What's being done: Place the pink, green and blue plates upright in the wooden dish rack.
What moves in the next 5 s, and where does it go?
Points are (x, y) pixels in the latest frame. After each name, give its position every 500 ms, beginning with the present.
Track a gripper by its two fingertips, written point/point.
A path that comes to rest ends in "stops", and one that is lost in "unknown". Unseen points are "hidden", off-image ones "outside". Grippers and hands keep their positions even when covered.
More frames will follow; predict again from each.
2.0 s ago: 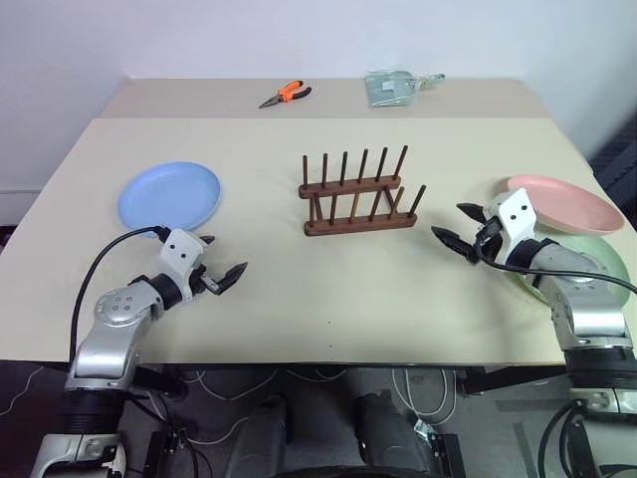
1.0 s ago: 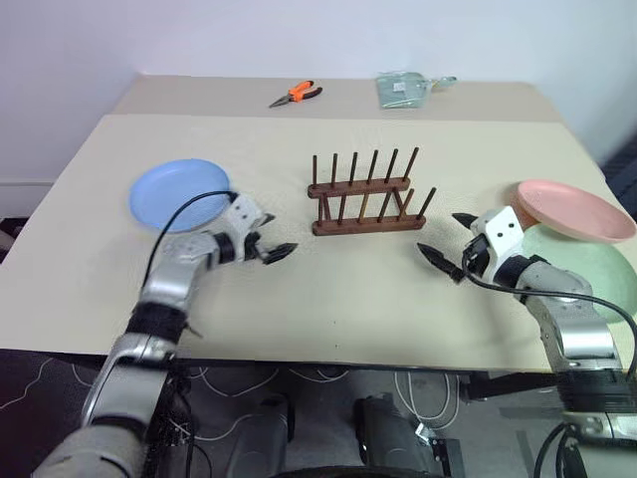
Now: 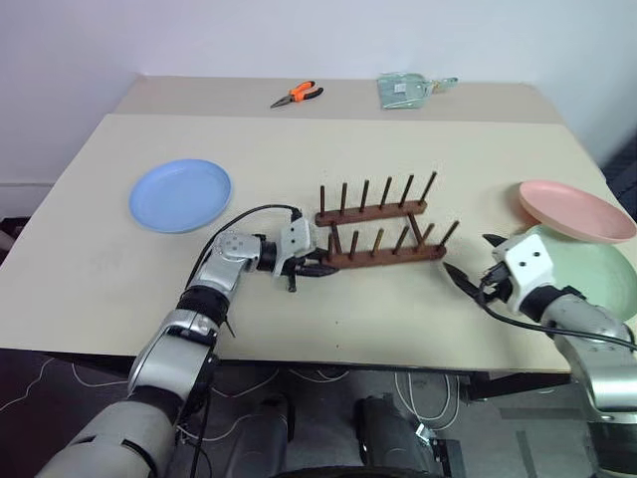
wooden dish rack: (381, 228) (375, 240) (389, 238) (386, 214) (387, 212) (387, 210) (396, 212) (391, 210) (390, 208) (396, 209) (406, 210)
pink plate: (578, 212) (565, 206) (579, 215) (571, 214) (578, 204) (583, 191) (481, 94) (479, 129) (462, 173) (466, 183) (479, 187)
green plate: (583, 274) (570, 267) (583, 276) (575, 274) (578, 273) (579, 272) (591, 279) (586, 277) (584, 274) (590, 279) (602, 288)
blue plate: (180, 195) (172, 199) (188, 196) (184, 200) (182, 200) (180, 199) (188, 195) (184, 196) (182, 197) (187, 194) (196, 189)
left gripper: (333, 254)/(340, 269) (300, 263)/(303, 294) (343, 272)/(347, 288) (332, 239)/(340, 254) (341, 244)/(349, 259) (356, 246)/(363, 262) (317, 195)/(326, 208) (318, 202)/(327, 216) (322, 205)/(331, 219) (273, 203)/(285, 209) (195, 195)/(211, 185)
right gripper: (442, 262)/(482, 234) (470, 290)/(487, 275) (414, 282)/(430, 269) (418, 260)/(435, 250) (497, 252)/(513, 235) (571, 228)/(575, 218) (467, 127)/(476, 126) (469, 148)/(478, 148) (456, 167)/(488, 162) (442, 168)/(478, 142) (406, 170)/(446, 116)

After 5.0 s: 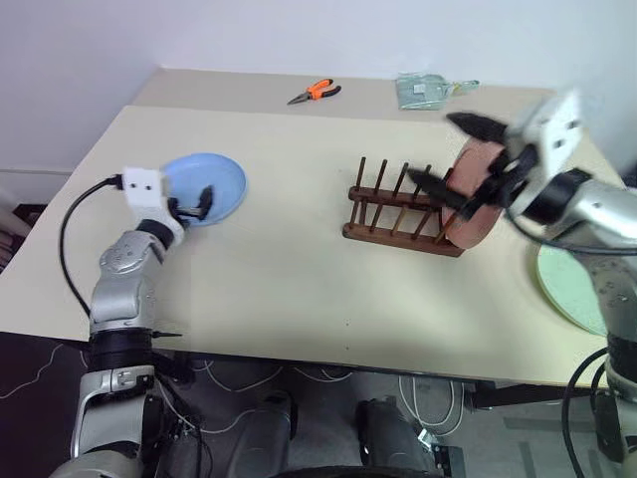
wooden dish rack: (406, 210) (398, 209) (389, 207) (391, 208) (392, 208) (388, 206) stops
pink plate: (479, 187) (468, 183) (458, 180) (461, 181) (464, 182) (458, 180) stops
green plate: (602, 288) (593, 279) (584, 272) (584, 165) (536, 36) (438, 112) (411, 158) (407, 175) stops
blue plate: (196, 189) (188, 193) (181, 197) (182, 196) (182, 195) (179, 196) (178, 196) (178, 196) (177, 196) (176, 195) (237, 133)
left gripper: (195, 195)/(211, 185) (308, 215)/(329, 256) (328, 228)/(346, 271) (308, 211)/(330, 249) (276, 190)/(305, 221) (280, 196)/(307, 229) (285, 201)/(311, 235) (261, 207)/(283, 231) (204, 216)/(215, 217) (154, 219)/(153, 212) (181, 137)/(182, 130)
right gripper: (406, 170)/(446, 116) (542, 205)/(597, 185) (518, 295)/(552, 277) (563, 171)/(573, 166) (544, 25)/(553, 25) (442, 89)/(450, 89) (410, 114)/(427, 117) (379, 127)/(408, 122) (320, 191)/(343, 156) (275, 240)/(294, 181) (293, 225)/(309, 167)

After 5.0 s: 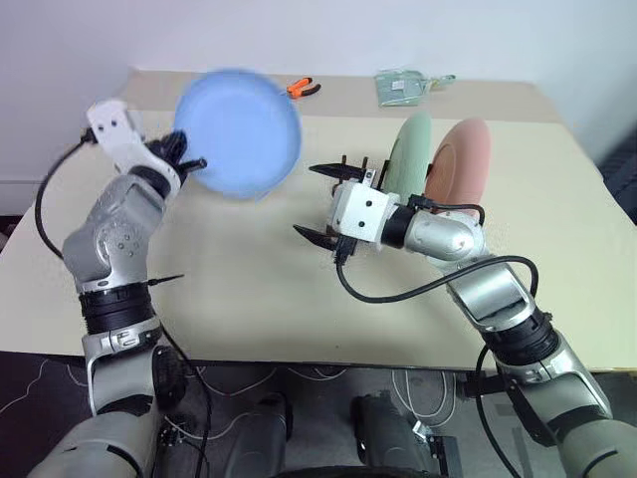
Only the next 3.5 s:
pink plate: (457, 180) (448, 177) (454, 179) (455, 180) (444, 176) (444, 176) (447, 178) (454, 180)
blue plate: (237, 133) (302, 119) (326, 90) (354, 80) (360, 137) (344, 167) (347, 167) (352, 168)
left gripper: (181, 137)/(182, 130) (239, 110)/(240, 103) (217, 143)/(235, 147) (228, 178)/(256, 195) (278, 209)/(300, 230) (281, 212)/(304, 233) (271, 211)/(294, 231) (251, 207)/(274, 226)
right gripper: (293, 225)/(309, 167) (302, 194)/(299, 175) (316, 132)/(321, 122) (336, 89)/(348, 88) (348, 130)/(359, 130) (330, 134)/(356, 139) (372, 95)/(419, 70) (459, 60)/(522, 26)

